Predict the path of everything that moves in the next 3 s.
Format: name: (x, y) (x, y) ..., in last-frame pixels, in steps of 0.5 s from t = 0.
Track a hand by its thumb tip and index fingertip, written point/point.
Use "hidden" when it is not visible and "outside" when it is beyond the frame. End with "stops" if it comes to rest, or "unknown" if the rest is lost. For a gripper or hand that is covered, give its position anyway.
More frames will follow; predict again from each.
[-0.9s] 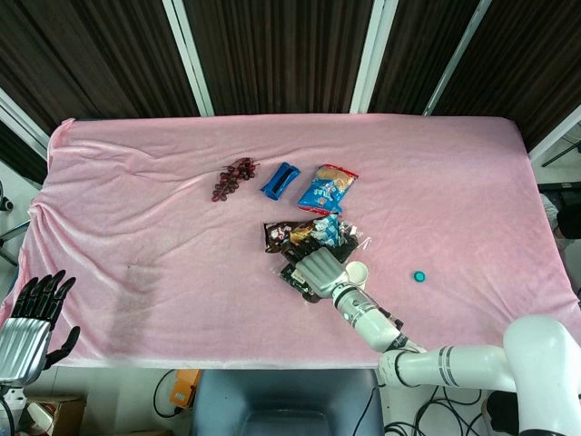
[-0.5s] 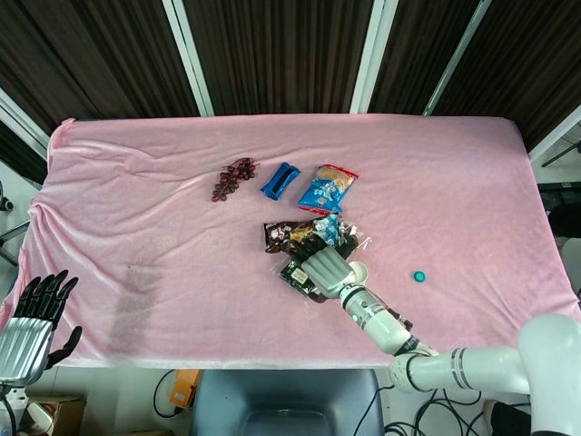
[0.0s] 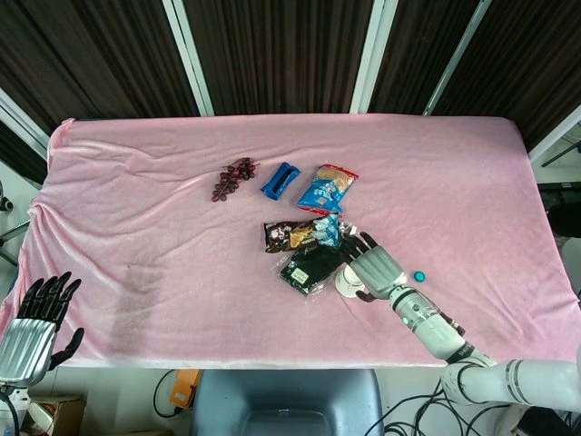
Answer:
white paper cup: (351, 280) (351, 280) (363, 275) (404, 270) (414, 273) (419, 275) (419, 275)
right robot hand: (357, 292)/(340, 253) (355, 291)/(337, 252) (365, 286)/(351, 249) (405, 282)/(397, 247) (416, 286)/(404, 244) (430, 292)/(418, 242) (441, 296)/(434, 243)

